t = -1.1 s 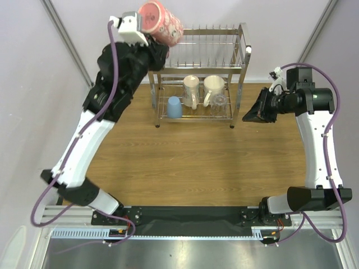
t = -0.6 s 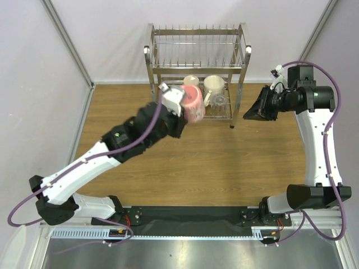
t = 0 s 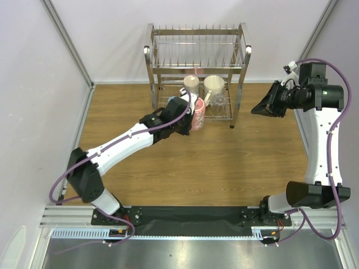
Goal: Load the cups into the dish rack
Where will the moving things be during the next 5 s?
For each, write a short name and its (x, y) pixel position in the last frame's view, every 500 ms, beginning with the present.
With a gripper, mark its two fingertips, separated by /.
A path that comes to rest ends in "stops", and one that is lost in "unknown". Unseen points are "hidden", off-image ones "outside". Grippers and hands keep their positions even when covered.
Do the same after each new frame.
pink patterned mug: (196, 114) (198, 103) (200, 102) (196, 101) (196, 101) (195, 100) stops
robot's left gripper: (187, 126)/(190, 127) (192, 113)/(195, 114) (193, 114)/(195, 115) (190, 111)/(192, 112) (190, 110)/(192, 111) (190, 108)/(192, 108) (190, 110)/(192, 110) (186, 112)/(194, 114) (186, 111)/(195, 113) (184, 112)/(195, 114) (170, 134)/(187, 133)
robot's right gripper: (252, 111)/(252, 111) (254, 111)/(254, 111) (256, 110)/(256, 110) (256, 110)/(256, 110) (255, 113)/(255, 113) (255, 114)/(255, 114) (255, 114)/(255, 114) (255, 114)/(255, 114) (254, 114)/(254, 114) (250, 115)/(250, 115) (238, 134)/(238, 134)

